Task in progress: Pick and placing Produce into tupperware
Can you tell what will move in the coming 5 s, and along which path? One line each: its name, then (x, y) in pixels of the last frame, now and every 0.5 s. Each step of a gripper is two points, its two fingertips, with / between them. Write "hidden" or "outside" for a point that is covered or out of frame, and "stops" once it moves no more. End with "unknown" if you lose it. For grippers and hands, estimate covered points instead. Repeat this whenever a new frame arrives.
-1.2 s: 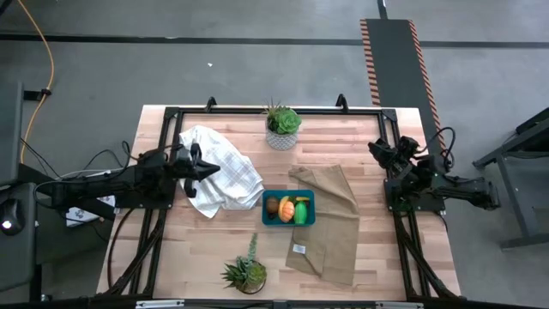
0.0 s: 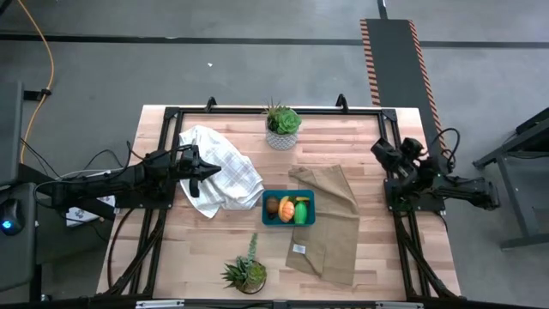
robot's right gripper: (372, 147)/(372, 147) (369, 152)/(369, 152) (351, 161)/(351, 161) (346, 162)/(346, 162) (344, 165)/(344, 165) stops

